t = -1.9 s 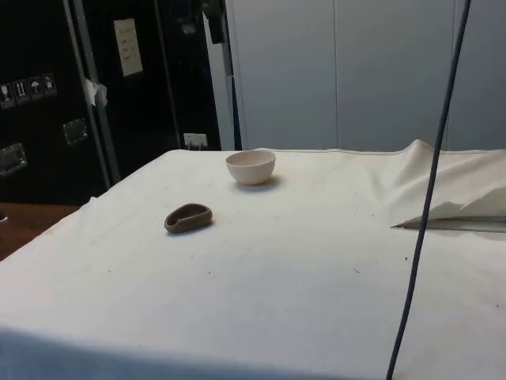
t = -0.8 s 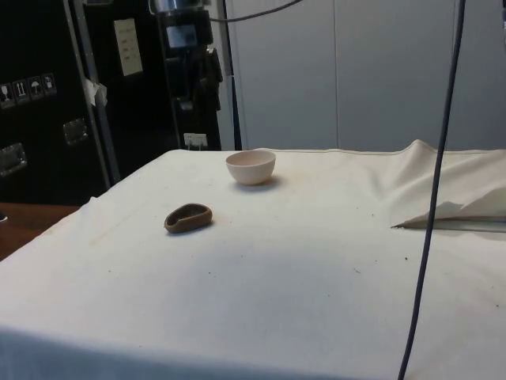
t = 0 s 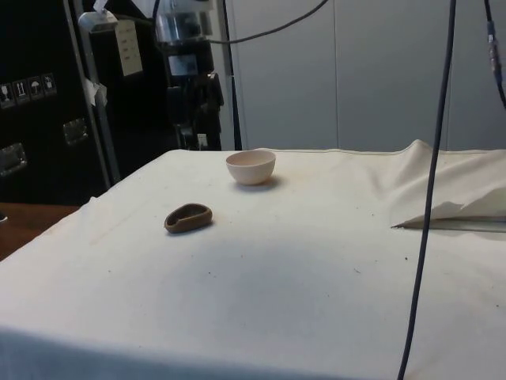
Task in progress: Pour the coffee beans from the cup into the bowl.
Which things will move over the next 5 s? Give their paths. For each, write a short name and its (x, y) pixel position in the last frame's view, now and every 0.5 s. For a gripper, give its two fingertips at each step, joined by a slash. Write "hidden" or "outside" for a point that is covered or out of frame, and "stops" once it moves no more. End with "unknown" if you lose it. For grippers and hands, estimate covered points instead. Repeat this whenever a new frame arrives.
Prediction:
dark coffee beans: (187, 215) (187, 215) (187, 215) (187, 215) (187, 215) (187, 215) (187, 215) (187, 215) (187, 215) (187, 214) (171, 226)
black robot gripper: (188, 150)/(216, 135) (190, 159)/(215, 147) (186, 176)/(216, 162) (183, 194)/(216, 178) (180, 210)/(216, 194) (187, 203)/(222, 188) (188, 204)/(225, 189) (190, 210)/(228, 193) (190, 211)/(227, 195) (198, 211)/(221, 201) (207, 209)/(213, 206)

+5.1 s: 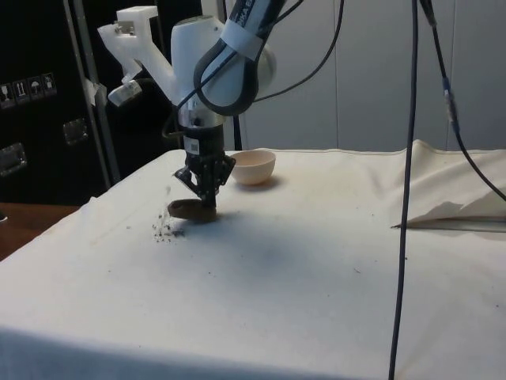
brown oval cup: (192, 210) (191, 206) (190, 183) (192, 162) (199, 142) (208, 125) (219, 114) (232, 109) (242, 107) (247, 106) (251, 107)
black robot gripper: (208, 209)/(212, 207) (206, 205)/(210, 203) (206, 182)/(210, 180) (209, 160)/(213, 159) (216, 140)/(220, 139) (225, 123)/(229, 121) (234, 111)/(238, 109) (246, 104)/(250, 102) (255, 101)/(259, 98) (259, 98)/(263, 96) (262, 98)/(266, 96)

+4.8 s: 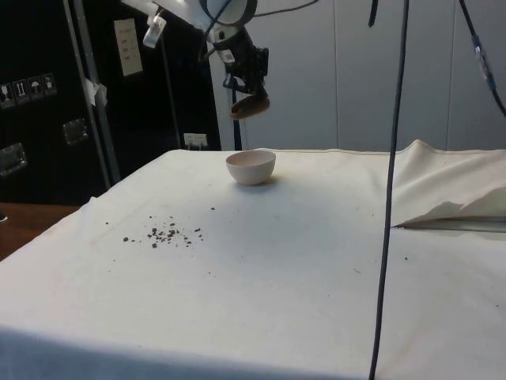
brown oval cup: (250, 107) (253, 107) (256, 104) (259, 101) (260, 98) (259, 104) (259, 109) (259, 109) (259, 107) (255, 107) (253, 100)
black robot gripper: (261, 99)/(265, 97) (263, 97)/(268, 95) (265, 93)/(270, 90) (267, 88)/(271, 85) (267, 85)/(272, 81) (265, 89)/(270, 85) (263, 94)/(268, 89) (262, 94)/(266, 89) (261, 91)/(266, 85) (256, 90)/(260, 85) (253, 82)/(257, 78)

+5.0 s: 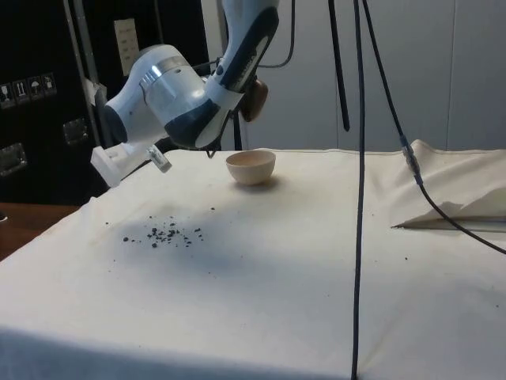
brown oval cup: (253, 100) (252, 91) (251, 84) (248, 81) hidden hidden hidden hidden (242, 59) (242, 59) (240, 51)
black robot gripper: (253, 82)/(257, 78) (251, 74)/(254, 69) (249, 67)/(252, 62) (246, 64)/(248, 60) (244, 62)/(245, 58) (243, 60)/(244, 55) (243, 60)/(244, 55) (241, 51)/(242, 47) (238, 44)/(239, 39) (237, 43)/(238, 38) (236, 34)/(236, 29)

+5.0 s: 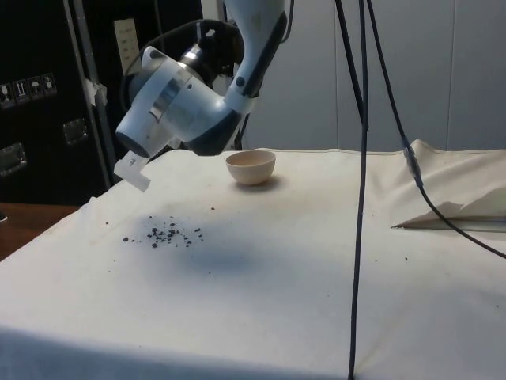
brown oval cup: (240, 51) hidden (252, 44) (257, 48) (265, 57) (273, 65) (279, 74) (284, 82) (289, 91) (290, 100) (290, 109)
black robot gripper: (236, 34)/(236, 29) (240, 25)/(240, 20) (246, 25)/(248, 20) (254, 30)/(256, 24) (264, 37)/(266, 32) (273, 44)/(275, 39) (279, 53)/(282, 47) (285, 62)/(288, 56) (291, 71)/(295, 65) (293, 80)/(298, 74) (295, 90)/(299, 84)

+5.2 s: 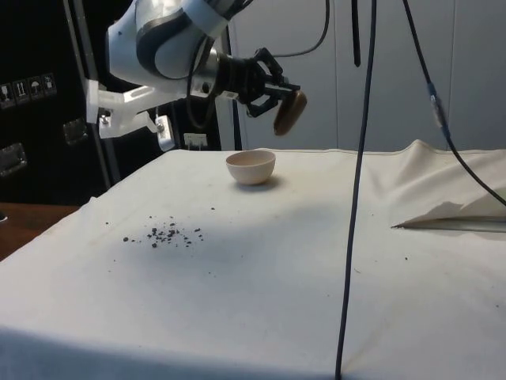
brown oval cup: (290, 113) (282, 117) (275, 121) (267, 124) (258, 141) (248, 150) (238, 158) (230, 166) (226, 176) (228, 183) (230, 190)
black robot gripper: (295, 93)/(300, 88) (289, 98)/(294, 92) (283, 102)/(288, 97) (277, 107)/(282, 101) (268, 124)/(274, 119) (259, 134)/(266, 130) (252, 143)/(258, 138) (244, 153)/(250, 148) (242, 163)/(247, 159) (244, 171)/(249, 167) (245, 180)/(252, 176)

